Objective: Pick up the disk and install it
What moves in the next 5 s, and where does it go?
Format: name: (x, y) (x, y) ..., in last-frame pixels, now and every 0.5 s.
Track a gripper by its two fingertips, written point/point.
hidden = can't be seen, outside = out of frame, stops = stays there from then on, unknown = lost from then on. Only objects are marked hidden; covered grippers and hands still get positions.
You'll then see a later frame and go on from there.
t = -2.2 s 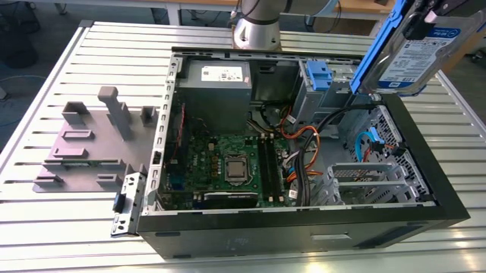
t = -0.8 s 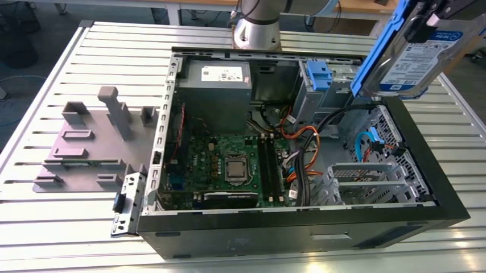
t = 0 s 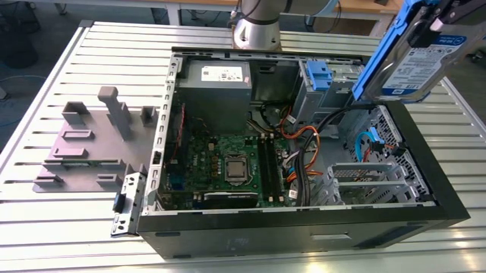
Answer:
hard drive in blue caddy: (419, 55) (420, 62) (422, 70) (423, 78) (423, 90) (423, 102) (423, 114) (423, 127) (415, 131) (409, 137) (404, 141)
black two-finger gripper: (419, 45)/(415, 37) (423, 53)/(419, 45) (427, 62)/(422, 53) (431, 70)/(425, 61) (431, 84)/(426, 74) (431, 98)/(426, 88) (431, 112)/(425, 102) (431, 127)/(425, 116) (421, 132)/(415, 121) (413, 137)/(408, 127) (407, 142)/(403, 131)

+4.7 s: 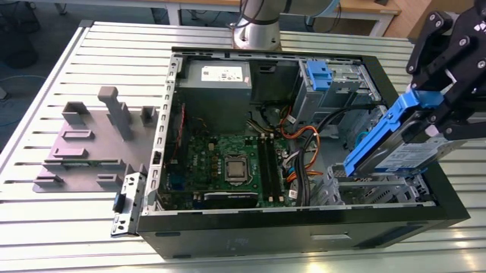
hard drive in blue caddy: (406, 139) (402, 143) (399, 145) (397, 146) (397, 146) (396, 147) (393, 148) (390, 151) (386, 153) (382, 158) (375, 165)
black two-finger gripper: (410, 140)/(406, 129) (405, 144)/(401, 133) (401, 146)/(397, 136) (399, 146)/(395, 136) (399, 146)/(395, 136) (398, 146)/(393, 136) (395, 148)/(390, 138) (391, 150)/(387, 141) (388, 153)/(383, 143) (386, 155)/(380, 144) (385, 155)/(378, 141)

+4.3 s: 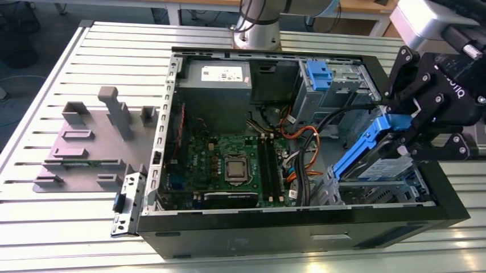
hard drive in blue caddy: (384, 155) (378, 162) (371, 170) (364, 177) (359, 184) stops
black two-finger gripper: (386, 155)/(381, 145) (386, 155)/(379, 142) (385, 155)/(376, 140) (385, 155)/(374, 138) (385, 154)/(373, 137) (384, 153)/(376, 141) (383, 151)/(379, 145) (385, 152)/(383, 148) (389, 153)/(387, 150) (393, 155)/(391, 151) (396, 158)/(392, 150)

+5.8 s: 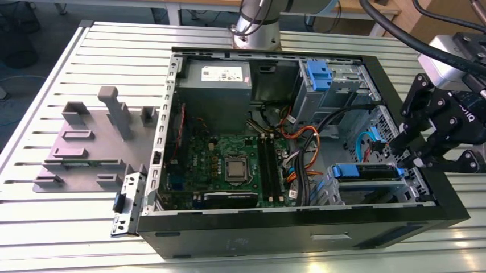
black two-finger gripper: (401, 165)/(389, 146) (402, 167)/(388, 143) (399, 163)/(386, 139) (396, 159)/(384, 136) (396, 160)/(385, 138) (397, 160)/(386, 139) (397, 161)/(387, 141) (396, 160)/(387, 143) (395, 159)/(388, 146) (393, 157)/(388, 150) (392, 156)/(389, 152)

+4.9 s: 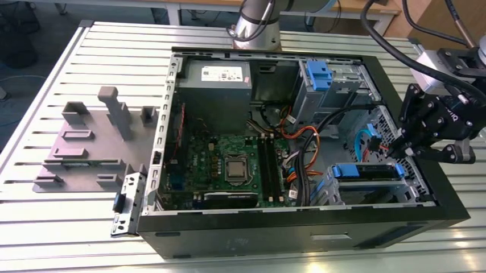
power cable with black connector: (380, 149) (380, 149) (380, 150) (380, 152) (379, 155) (379, 157) stops
black two-finger gripper: (392, 156)/(389, 152) (392, 156)/(389, 152) (391, 158)/(388, 153) (390, 162)/(387, 157) (389, 166)/(386, 162) (387, 169)/(384, 164) (386, 168)/(383, 164) (384, 168)/(381, 163) stops

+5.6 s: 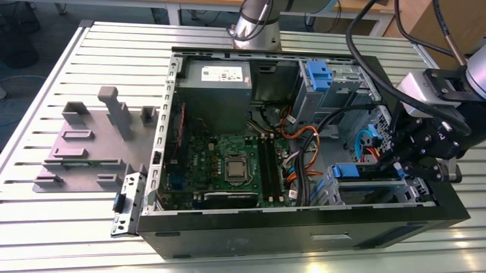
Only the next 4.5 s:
black two-finger gripper: (380, 169)/(377, 165) (379, 169)/(376, 165) (380, 168)/(377, 163) (382, 165)/(378, 160) (383, 163)/(380, 156) (385, 160)/(382, 153) (385, 160)/(381, 154) (384, 162)/(381, 156) stops

